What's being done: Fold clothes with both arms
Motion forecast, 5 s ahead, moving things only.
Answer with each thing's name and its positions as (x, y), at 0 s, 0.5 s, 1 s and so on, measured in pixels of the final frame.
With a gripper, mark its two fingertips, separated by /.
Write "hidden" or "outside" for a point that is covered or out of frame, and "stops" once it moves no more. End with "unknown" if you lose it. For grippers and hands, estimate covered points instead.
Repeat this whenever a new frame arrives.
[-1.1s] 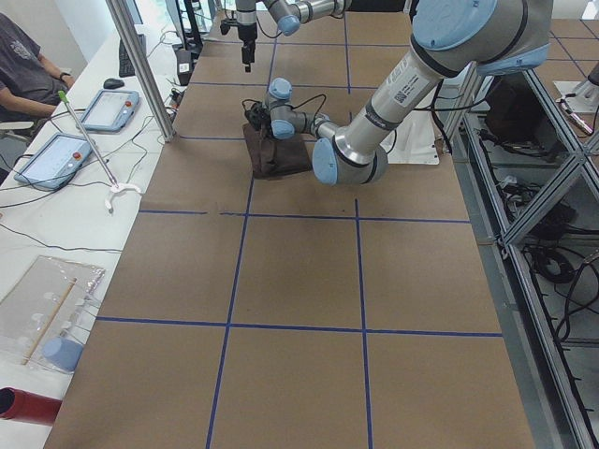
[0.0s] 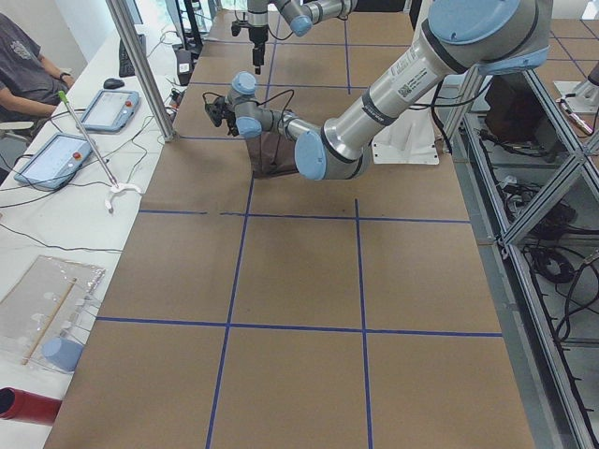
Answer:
robot's left gripper: (229, 135)/(218, 116) (223, 152)/(213, 133) (216, 169)/(208, 147) (215, 174)/(208, 152) (215, 173)/(208, 150) (215, 172)/(208, 149) (216, 170)/(209, 148) stops
robot's right gripper: (259, 76)/(262, 67) (262, 96)/(270, 86) (253, 119)/(265, 112) (257, 128)/(270, 122) (260, 129)/(275, 125) (264, 128)/(278, 124) (269, 129)/(281, 125) (275, 128)/(276, 127) (275, 128)/(276, 127) (271, 129)/(283, 126) (273, 130)/(284, 127)

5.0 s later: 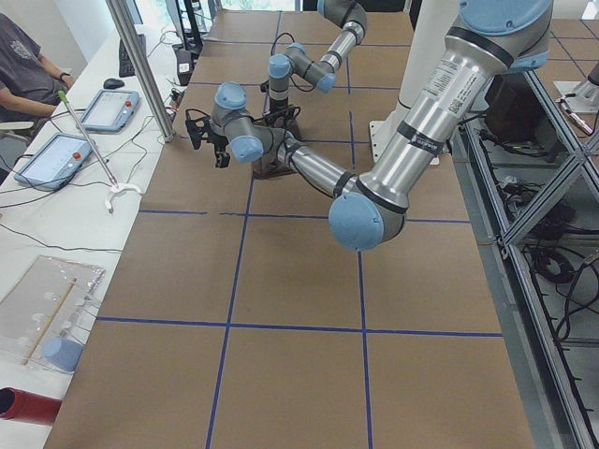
robot's left gripper: (218, 166)/(210, 144) (218, 166)/(210, 144) (219, 166)/(211, 144) (219, 166)/(211, 144) (219, 166)/(211, 144) (222, 168)/(214, 145) (226, 188)/(222, 165) (218, 239)/(224, 213) (217, 295)/(235, 269) (225, 332)/(246, 303) (237, 339)/(254, 309)
robot's right gripper: (273, 130)/(284, 127) (278, 129)/(278, 129) (268, 123)/(268, 123) (249, 122)/(249, 122) (230, 121)/(238, 121) (218, 101)/(236, 99) (228, 66)/(240, 60) (245, 37)/(251, 30) (278, 19)/(277, 11) (294, 13)/(293, 5) (303, 18)/(303, 10)

